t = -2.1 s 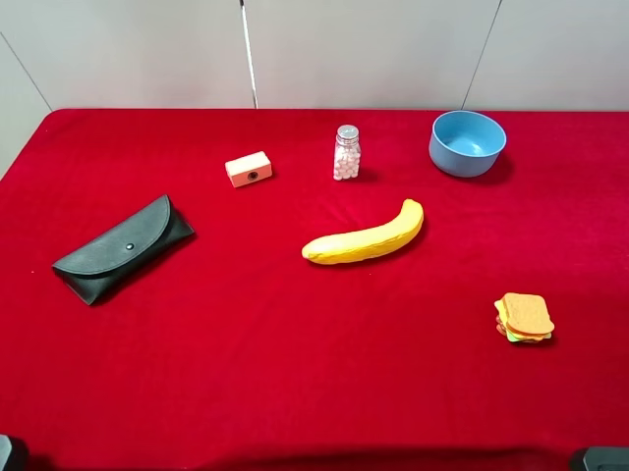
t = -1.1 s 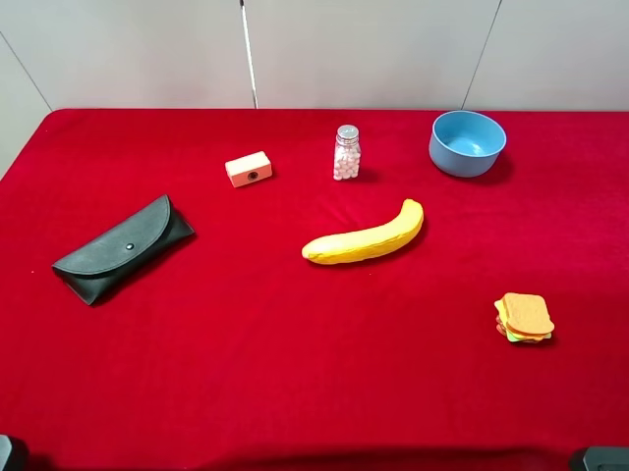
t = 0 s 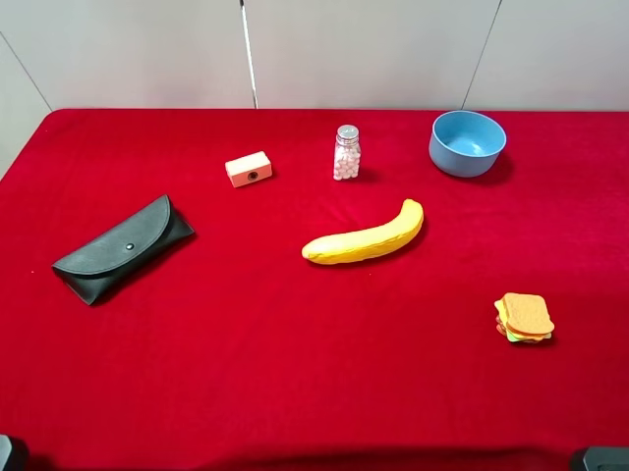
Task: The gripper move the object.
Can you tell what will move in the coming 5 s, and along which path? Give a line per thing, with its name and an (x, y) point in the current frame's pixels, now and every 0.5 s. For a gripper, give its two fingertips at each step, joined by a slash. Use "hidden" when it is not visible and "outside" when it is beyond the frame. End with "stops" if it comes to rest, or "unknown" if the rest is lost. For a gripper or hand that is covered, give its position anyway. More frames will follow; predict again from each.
black robot gripper: outside outside outside outside (558, 269)/(624, 255) (516, 268)/(606, 265) (505, 287)/(591, 284) (498, 308)/(582, 304) (496, 311)/(578, 310) (498, 313)/(580, 315) (495, 318)/(576, 320)

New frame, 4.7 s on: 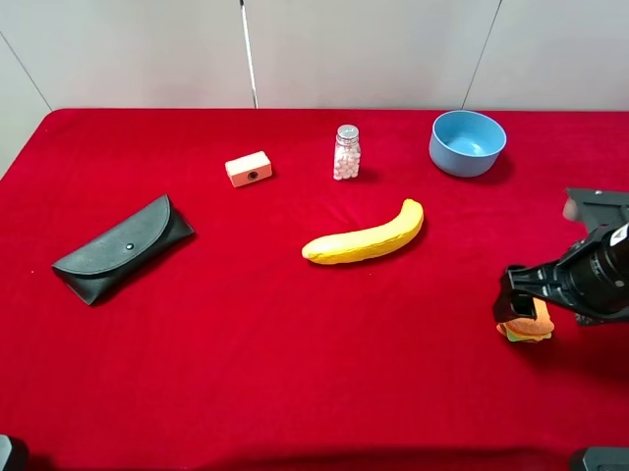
toy sandwich: (524, 317) (524, 317) (525, 317) (528, 318) (530, 319) (525, 314) (498, 277) (471, 241) (438, 206) (376, 178) (315, 150)
black robot gripper: (498, 315)/(581, 317) (493, 319)/(574, 321) (491, 323)/(567, 324) (499, 324)/(562, 323) (501, 326)/(561, 324) (496, 321)/(556, 318) (469, 286)/(527, 277) (442, 251)/(498, 237) (410, 218)/(464, 199) (351, 193)/(401, 170) (292, 169)/(338, 141)

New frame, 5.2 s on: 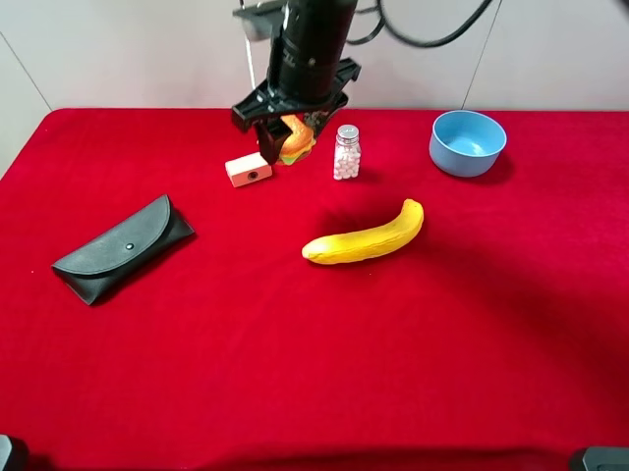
toy sandwich: (290, 139) (284, 167) (280, 188) (278, 199) (277, 205) stops
black robot gripper: (268, 159)/(313, 130) (268, 186)/(304, 158) (267, 207)/(299, 180) (267, 218)/(297, 191) (266, 224)/(296, 196) (266, 224)/(296, 196) (265, 224)/(297, 194) (260, 218)/(302, 179) (260, 197)/(305, 155) (260, 175)/(307, 131) (268, 159)/(317, 112)

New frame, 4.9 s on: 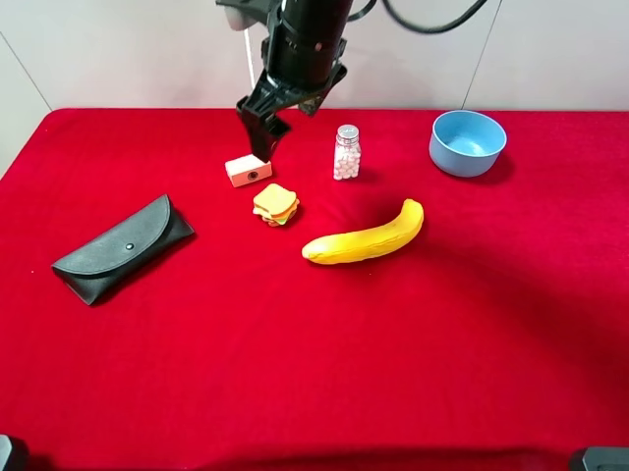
black robot gripper: (260, 157)/(310, 111) (308, 170)/(357, 116) (362, 196)/(411, 133) (435, 262)/(487, 186) (509, 327)/(562, 238) (581, 373)/(626, 275) (615, 322)/(627, 243) outside outside outside outside

